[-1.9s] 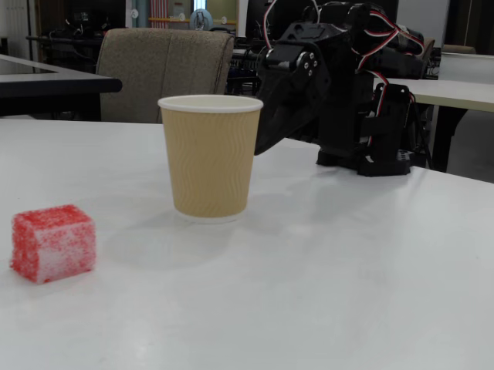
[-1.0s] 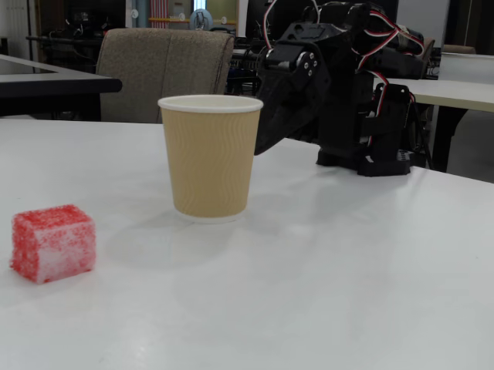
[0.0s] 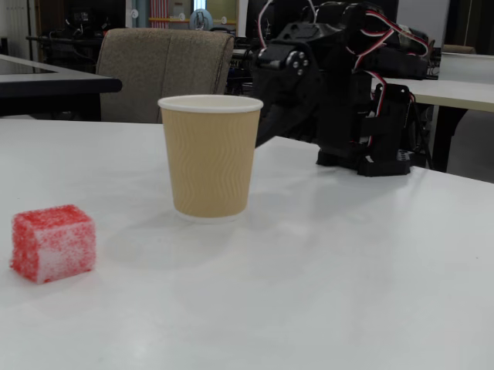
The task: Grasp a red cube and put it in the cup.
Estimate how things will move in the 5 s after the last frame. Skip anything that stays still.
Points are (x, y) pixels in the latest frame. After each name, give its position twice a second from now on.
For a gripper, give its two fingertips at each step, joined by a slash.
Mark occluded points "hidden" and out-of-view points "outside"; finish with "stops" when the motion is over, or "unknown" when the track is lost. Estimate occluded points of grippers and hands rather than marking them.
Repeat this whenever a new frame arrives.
gripper: (241, 161)/(241, 161) (215, 150)/(215, 150) (211, 140)/(211, 140) (160, 126)/(160, 126) (117, 123)/(117, 123) (69, 129)/(69, 129) (39, 147)/(39, 147) (27, 167)/(27, 167) (23, 176)/(24, 178) (6, 170)/(15, 174) (25, 179)/(41, 183)

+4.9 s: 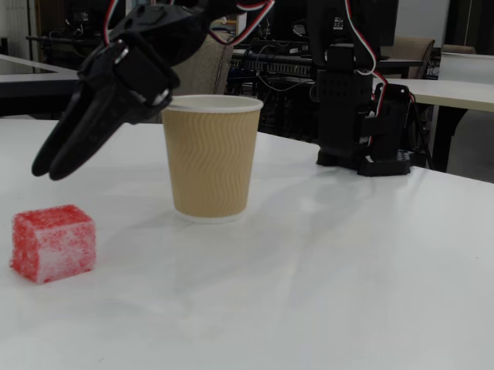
gripper: (21, 177)/(35, 181) (33, 183)/(51, 187) (33, 180)/(52, 184) (23, 211)/(41, 217) (18, 222)/(33, 230) (16, 220)/(31, 227) (23, 221)/(38, 229) (25, 214)/(41, 221) (8, 201)/(27, 210) outside/(5, 201) outside/(12, 225)

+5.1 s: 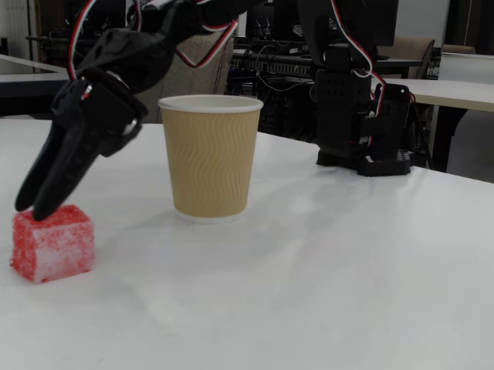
red cube: (52, 243) (52, 243) (52, 243) (52, 243) (50, 241) (47, 238) (44, 234) (45, 210) (46, 181) (58, 137) (76, 100)
gripper: (2, 217)/(17, 228) (48, 247)/(73, 262) (47, 246)/(71, 261) (29, 257)/(52, 273) (14, 260)/(34, 276) (14, 260)/(34, 276) (14, 260)/(23, 267) (14, 260)/(23, 267) (15, 216)/(24, 222) (23, 152)/(34, 154) (47, 120)/(59, 120)

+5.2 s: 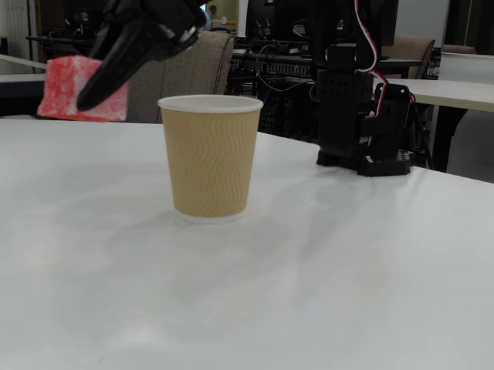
red cube: (84, 89) (114, 65) (133, 49) (163, 52) (176, 45) (185, 35) (193, 27) (193, 28) (194, 31) (205, 39) (215, 41)
gripper: (54, 109)/(65, 108) (84, 82)/(97, 80) (100, 61)/(114, 58) (135, 74)/(149, 72) (149, 56)/(163, 54) (156, 46)/(170, 43) (166, 39)/(180, 36) (164, 37)/(178, 33) (167, 41)/(180, 38) (176, 48)/(190, 46) (187, 51)/(202, 49)

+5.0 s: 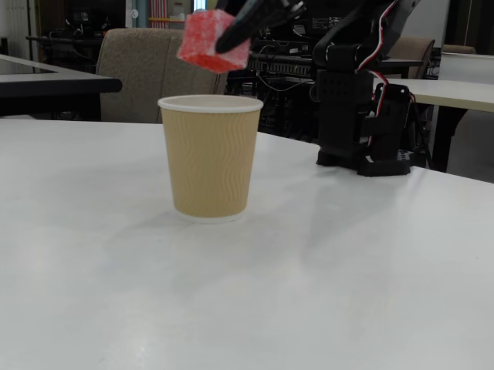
gripper: (187, 51)/(202, 49) (187, 51)/(201, 49) (187, 55)/(204, 52) (187, 55)/(217, 50) (180, 45)/(206, 39) (166, 14)/(167, 13) (147, 0)/(147, 0) (168, 65)/(168, 65) (175, 74)/(175, 74) (205, 120)/(205, 120) (228, 147)/(228, 147)

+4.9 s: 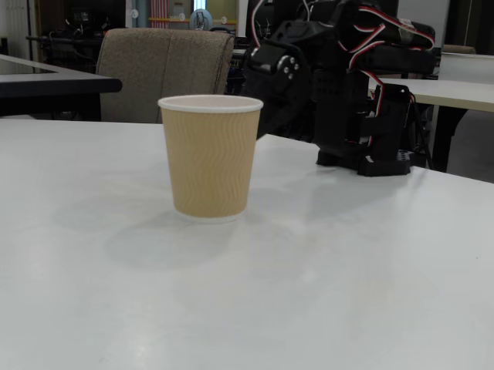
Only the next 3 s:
gripper: (226, 143)/(226, 143) (234, 159)/(234, 159) (247, 165)/(247, 165) (247, 163)/(247, 163) (239, 158)/(239, 158) (242, 159)/(242, 159) unknown

